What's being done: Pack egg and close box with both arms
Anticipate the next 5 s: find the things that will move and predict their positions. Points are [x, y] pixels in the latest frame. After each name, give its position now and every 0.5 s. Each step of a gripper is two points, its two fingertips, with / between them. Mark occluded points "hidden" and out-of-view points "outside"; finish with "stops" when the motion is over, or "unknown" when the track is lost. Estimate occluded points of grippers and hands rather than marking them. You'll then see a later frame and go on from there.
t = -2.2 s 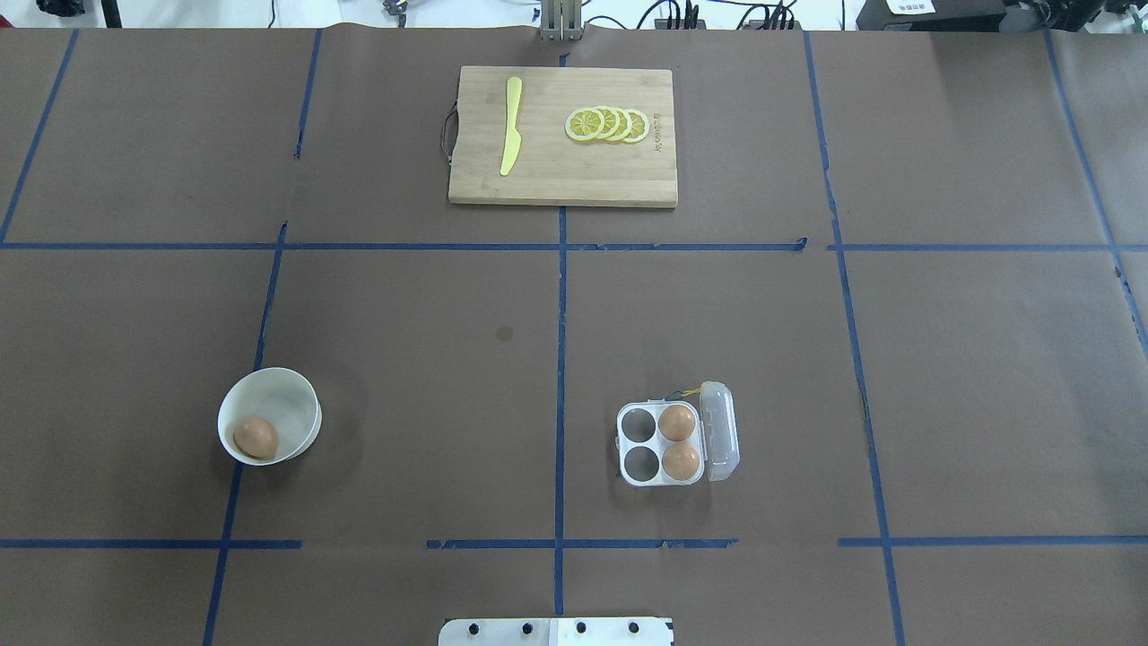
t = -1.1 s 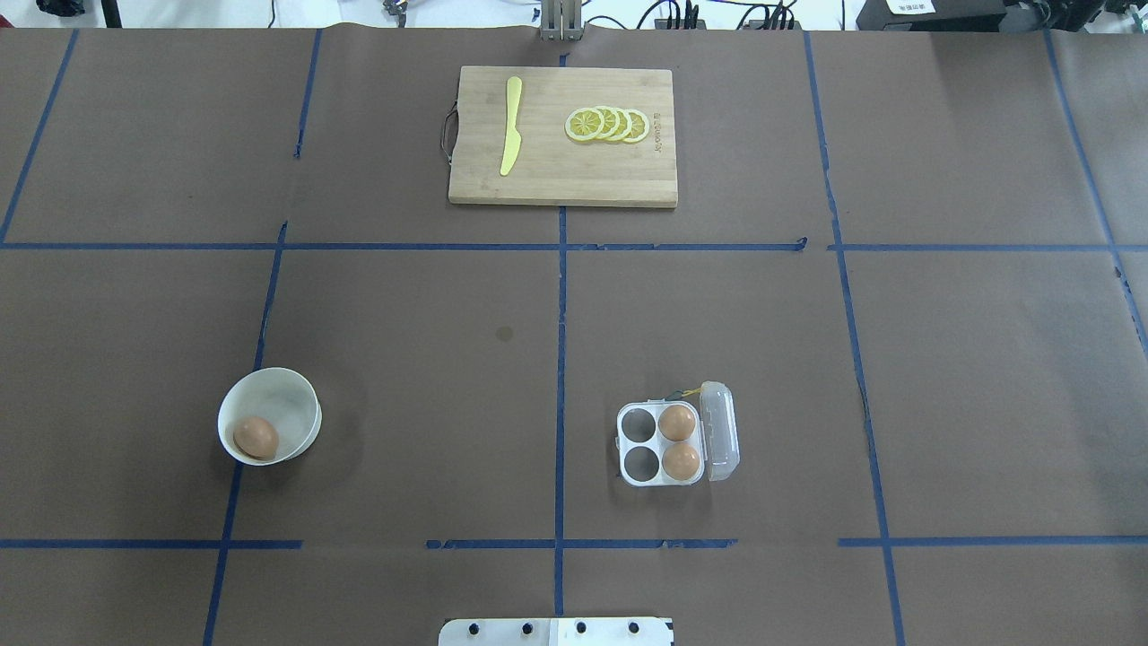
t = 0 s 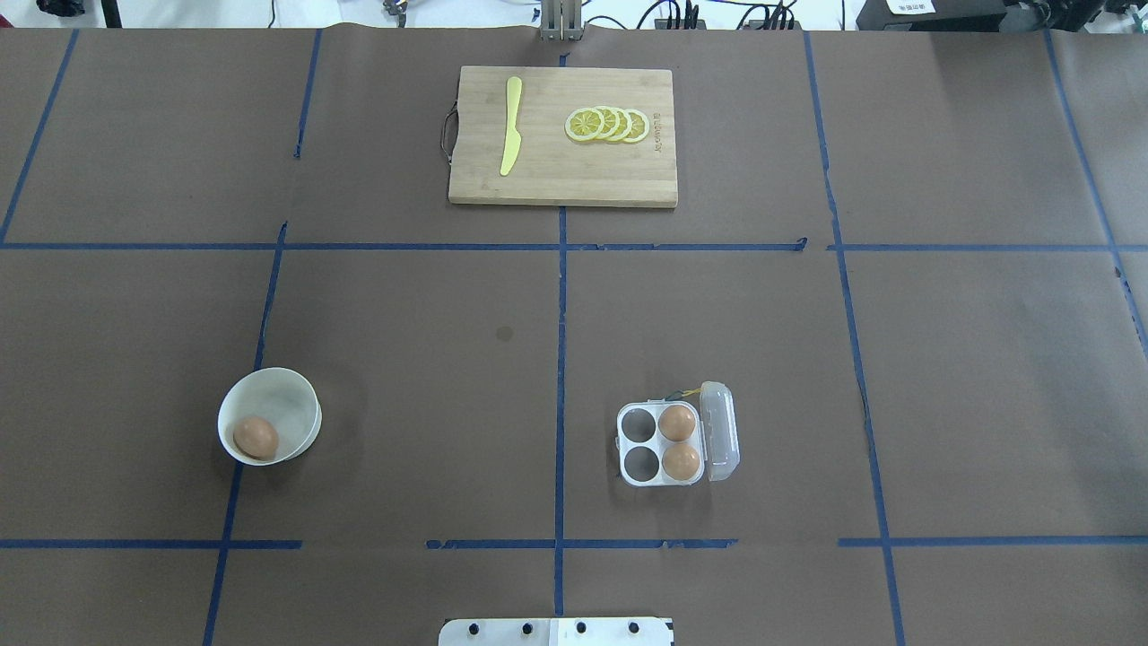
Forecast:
brown egg: [256, 436] [256, 436] [256, 436] [256, 436] [256, 436] [256, 436] [257, 436] [258, 436] [260, 436] [268, 426] [277, 414]
robot's left gripper: outside outside [60, 196]/[117, 223] [194, 314]/[255, 320] [225, 380]/[282, 368] [235, 414]/[289, 399] [231, 426]/[286, 411] [232, 430]/[286, 416] [242, 431]/[295, 417] stops

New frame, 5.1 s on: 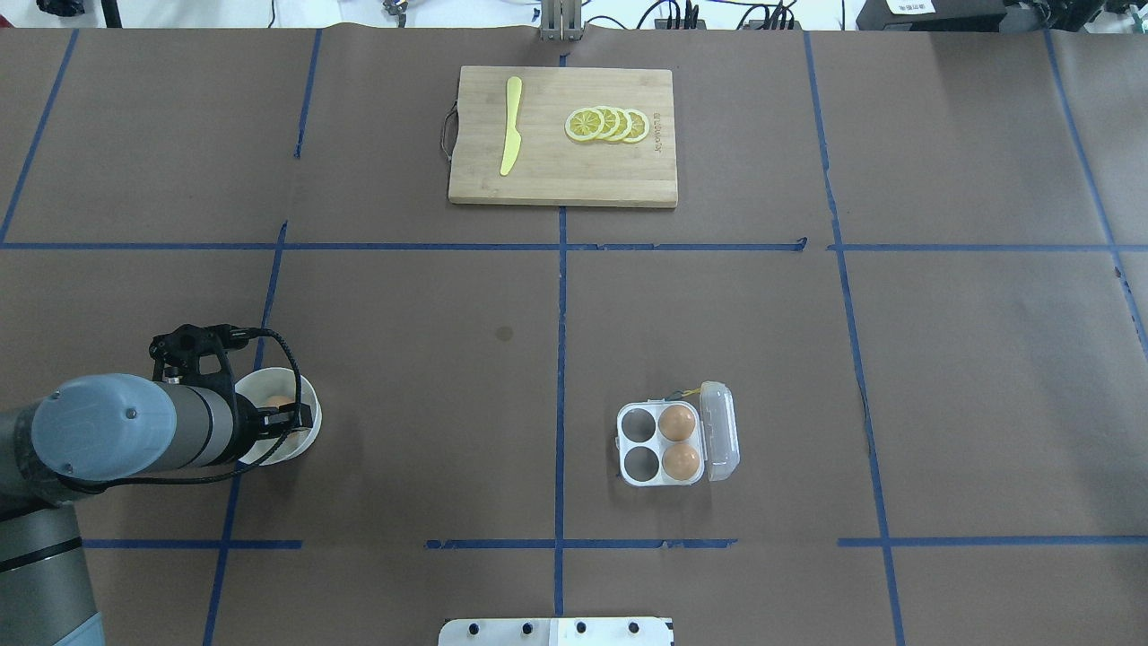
brown egg: [278, 413] [278, 413] [277, 416] [276, 413] [276, 375] [339, 336] [423, 323] [519, 333] [611, 389] [633, 408] [638, 415]
robot's left gripper: [245, 432]/[298, 422] [250, 430]/[303, 422] [254, 428]/[301, 422] [260, 422]/[296, 418] [259, 385]/[296, 387] [323, 336]/[358, 345] [419, 295]/[446, 319] [511, 310]/[527, 345] [612, 376]/[625, 413] [637, 400]/[649, 437] [644, 401]/[656, 437]

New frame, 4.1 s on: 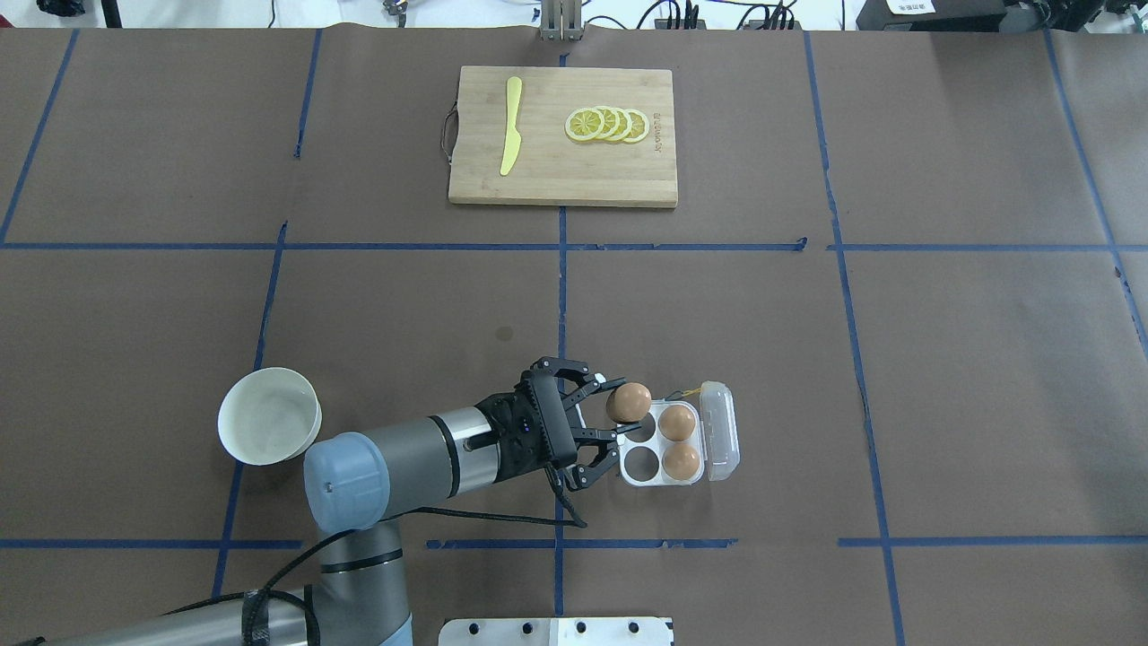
robot's left gripper: [623, 385]/[636, 422] [638, 401]/[650, 437] [644, 400]/[657, 437] [640, 394]/[659, 446] [631, 384]/[660, 454] [625, 351]/[657, 421] [529, 284]/[572, 348] [274, 129]/[340, 179] [13, 114]/[95, 152] outside outside

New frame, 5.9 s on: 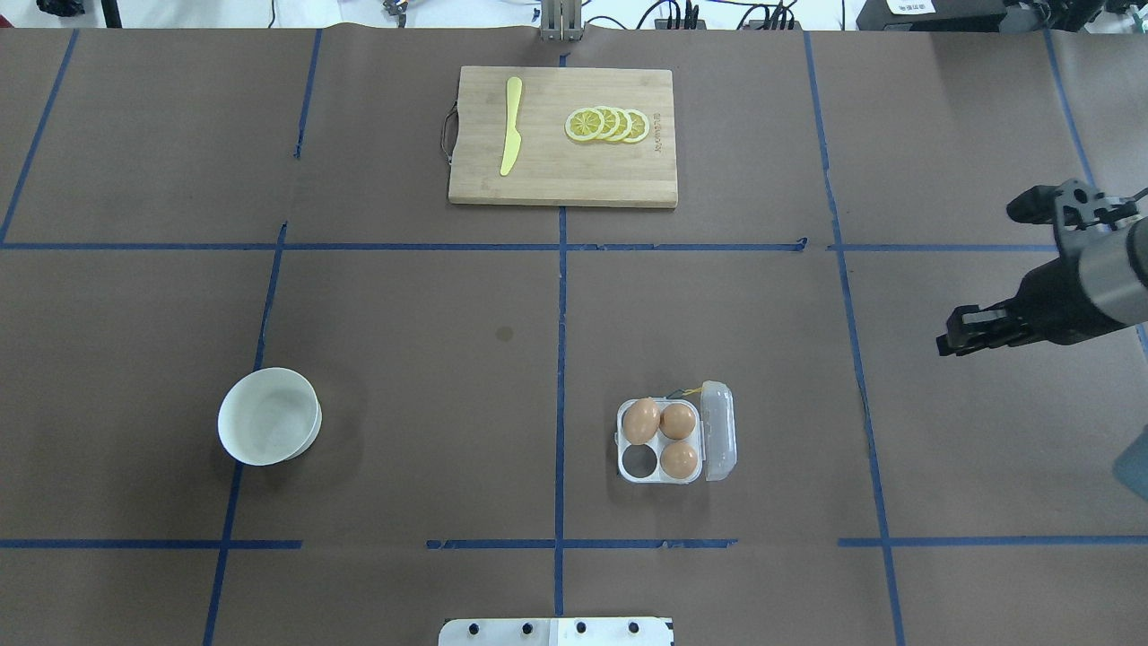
robot's right gripper: [936, 348]/[951, 348] [768, 381]/[781, 383] [692, 404]/[705, 405] [715, 376]/[728, 377] [844, 317]/[858, 316] [1070, 265]/[1085, 261] outside outside outside stops

